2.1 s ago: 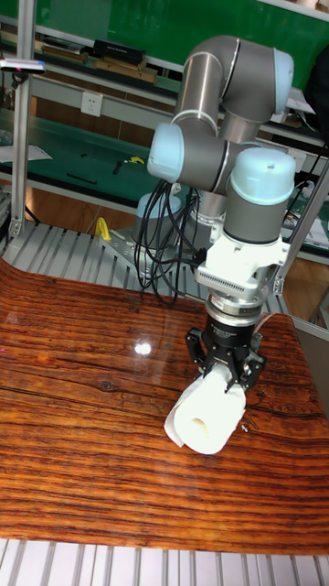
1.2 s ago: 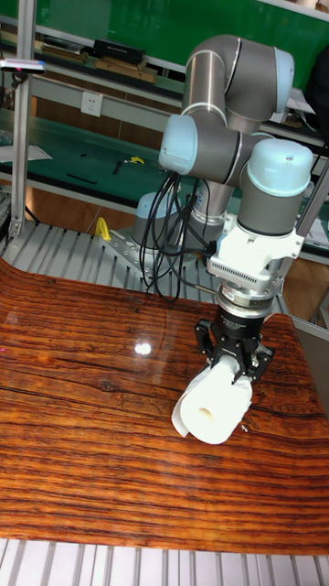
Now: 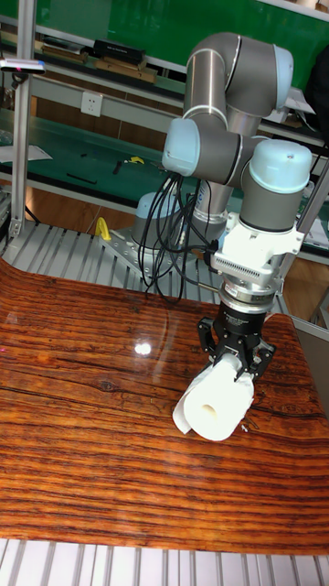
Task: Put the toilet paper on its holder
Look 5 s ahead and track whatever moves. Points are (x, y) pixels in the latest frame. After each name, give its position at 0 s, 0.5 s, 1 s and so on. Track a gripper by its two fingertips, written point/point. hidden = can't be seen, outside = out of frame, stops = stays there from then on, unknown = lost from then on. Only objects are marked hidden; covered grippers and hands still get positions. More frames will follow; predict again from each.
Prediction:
white toilet paper roll: (219, 399) (221, 393) (222, 389) (223, 387) (224, 385) (225, 383) (227, 382) (229, 382) (231, 382) (233, 385) (236, 387)
black two-finger gripper: (213, 368)/(235, 382) (214, 364)/(236, 377) (215, 360)/(238, 372) (215, 359)/(238, 371) (216, 357)/(238, 369) (216, 356)/(238, 367) (219, 355)/(240, 366) (221, 354)/(243, 365) (223, 354)/(245, 365) (224, 357)/(247, 366) (226, 359)/(249, 367)

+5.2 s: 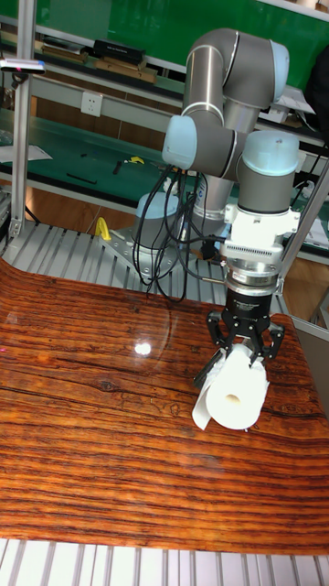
white toilet paper roll: (237, 388) (235, 387) (232, 384) (230, 380) (231, 377) (233, 373) (235, 369) (238, 365) (240, 363) (243, 360) (247, 357)
black two-finger gripper: (226, 360)/(250, 368) (224, 358)/(248, 366) (221, 356)/(245, 363) (220, 353)/(243, 360) (221, 350)/(244, 357) (222, 346)/(245, 354) (224, 342)/(247, 350) (226, 339)/(248, 346) (228, 336)/(248, 343) (230, 332)/(250, 338) (232, 328)/(252, 333)

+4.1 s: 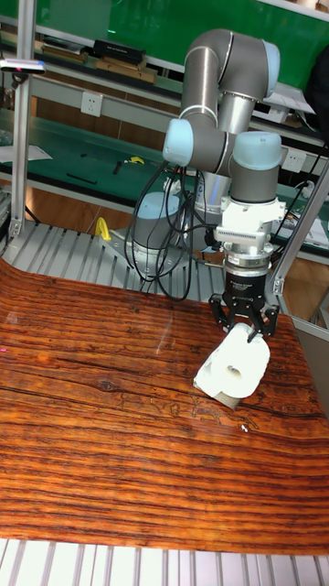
white toilet paper roll: (240, 362) (244, 359) (247, 357) stops
black two-finger gripper: (228, 335)/(248, 342) (230, 331)/(250, 337) (233, 327)/(252, 332) (233, 328)/(254, 331) (230, 331)/(255, 333) (226, 329)/(256, 334) (219, 327)/(250, 331) (208, 323)/(232, 325) (194, 324)/(212, 325) (174, 326)/(183, 327) (161, 327)/(166, 329)

